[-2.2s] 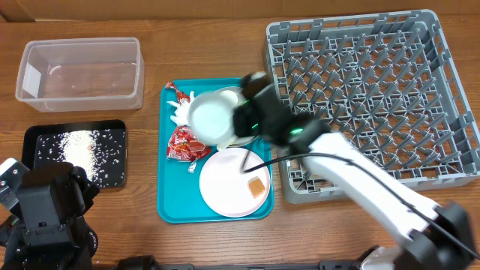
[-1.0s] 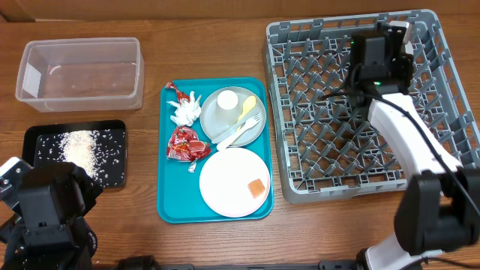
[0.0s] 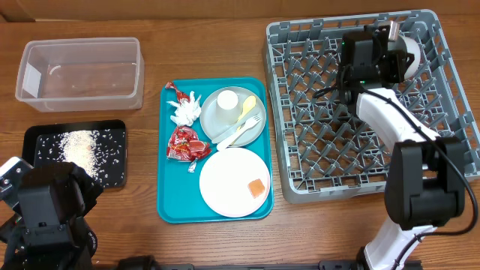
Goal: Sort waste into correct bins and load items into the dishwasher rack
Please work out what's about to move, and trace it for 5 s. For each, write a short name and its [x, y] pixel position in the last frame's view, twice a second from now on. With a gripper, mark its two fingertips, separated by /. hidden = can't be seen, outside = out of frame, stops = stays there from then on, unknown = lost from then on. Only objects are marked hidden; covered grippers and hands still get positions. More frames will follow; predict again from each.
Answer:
white bowl: [405, 56] [399, 59] [384, 67] [371, 73] [366, 74] [365, 74] [365, 74] [365, 74] [362, 79] stops
robot's left gripper: [24, 216]/[69, 175] [24, 215]/[69, 174] [24, 214]/[69, 173] [26, 212]/[70, 171] [27, 211]/[71, 170] [31, 211]/[74, 171] [34, 210]/[77, 171] [35, 207]/[78, 168] [37, 207]/[80, 168] stops
robot's right gripper: [411, 60]/[411, 60] [408, 61]/[408, 61] [379, 62]/[383, 62] [327, 57]/[345, 57] [373, 38]/[404, 45] [345, 61]/[382, 66] [393, 56]/[393, 56] [376, 69]/[376, 69] [375, 68]/[375, 68] [374, 71]/[374, 71] [362, 30]/[377, 38]

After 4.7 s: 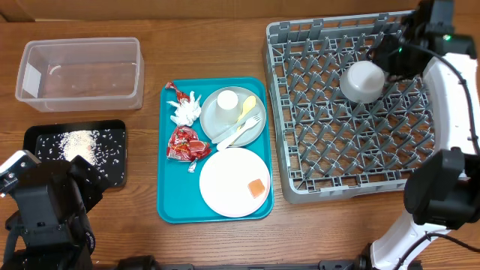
robot's left gripper: [37, 204]/[80, 165] [39, 204]/[82, 165] [36, 210]/[80, 171] [105, 190]/[144, 165] [141, 200]/[170, 184] [162, 203]/[191, 193] [173, 197]/[209, 192] [184, 189]/[212, 183] [189, 196]/[211, 193] [202, 197]/[215, 195] [205, 198]/[205, 198]
robot's right gripper: [376, 55]/[378, 56] [314, 29]/[352, 37] [265, 65]/[303, 66] [333, 44]/[376, 53] [386, 42]/[428, 59] stops

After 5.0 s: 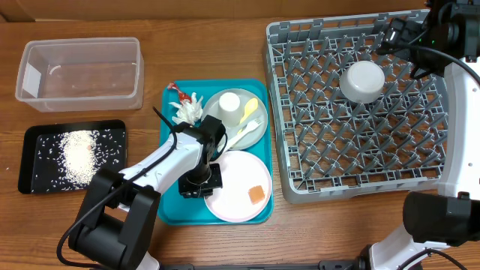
pale pink plate: [236, 186] [232, 184] [198, 165] [146, 152] [95, 139] [47, 133] [21, 143] [17, 141] [24, 131] [30, 116] [76, 68]
orange food cube: [257, 194] [251, 197] [221, 173] [173, 157] [124, 141] [78, 134] [49, 147] [43, 148] [60, 153] [84, 160] [89, 161]
robot's left gripper: [205, 198]/[205, 198] [198, 191]/[198, 191] [163, 180]/[163, 180] [115, 153]/[115, 153] [72, 157]/[72, 157] [22, 166]/[22, 165] outside outside outside outside [53, 105]/[53, 105]

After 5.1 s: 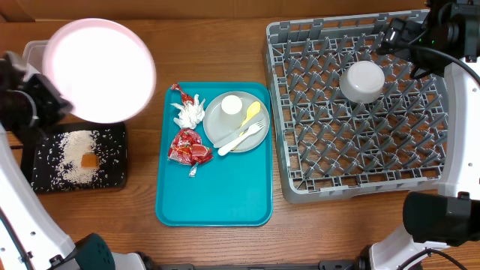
pale pink plate: [99, 70] [145, 114] [190, 158] [218, 185] stops
robot's left gripper: [74, 107]/[74, 107] [152, 127]/[152, 127] [178, 172]/[178, 172] [184, 199]/[185, 198] [182, 194]/[192, 190] [183, 171]/[194, 168] [143, 167]/[183, 164] [133, 167]/[175, 163] [96, 178]/[138, 159] [88, 182]/[128, 157] [89, 182]/[129, 157]
robot's right gripper: [386, 42]/[428, 59] [386, 42]/[428, 59] [386, 42]/[428, 59] [386, 42]/[428, 59] [386, 42]/[428, 59] [386, 42]/[428, 59] [367, 42]/[405, 59] [292, 103]/[327, 106] [243, 152]/[281, 145] [244, 176]/[265, 173] [242, 183]/[260, 181]

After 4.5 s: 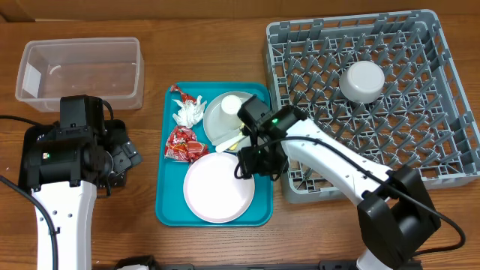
pale pink plate: [219, 187] [219, 187] [219, 187] [219, 187] [217, 188] [214, 189] [213, 186] [247, 141] [310, 115] [327, 122] [331, 136]
robot's right gripper: [244, 176]/[265, 173] [242, 183]/[260, 181] [238, 189]/[257, 185] [240, 185]/[257, 183] [244, 184]/[254, 183] [249, 184]/[249, 184] [250, 177]/[250, 177] [281, 134]/[282, 134] [364, 113]/[365, 113] [377, 142]/[377, 142] [372, 146]/[372, 146]

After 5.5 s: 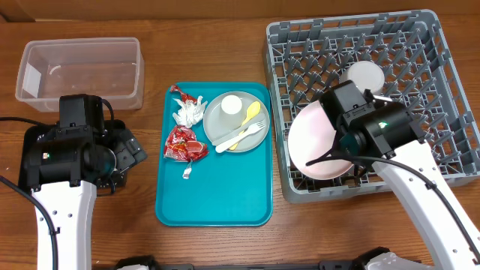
pale pink plate: [323, 140] [323, 145] [321, 147] [319, 149] [317, 150] [317, 150] [308, 148] [304, 149] stops
robot's left gripper: [96, 178]/[134, 153] [96, 178]/[135, 153] [97, 178]/[135, 153] [97, 178]/[135, 152] [97, 178]/[135, 152] [97, 178]/[135, 152] [97, 178]/[135, 152] [102, 179]/[139, 152] [105, 173]/[142, 147] [111, 173]/[146, 150] [150, 158]/[189, 150]
robot's right gripper: [362, 149]/[362, 149] [362, 153]/[363, 153] [363, 154]/[363, 154] [334, 158]/[348, 161] [383, 126]/[387, 128] [357, 147]/[357, 147] [336, 143]/[336, 143] [327, 96]/[365, 112] [291, 91]/[324, 93] [265, 84]/[298, 81] [334, 44]/[367, 58]

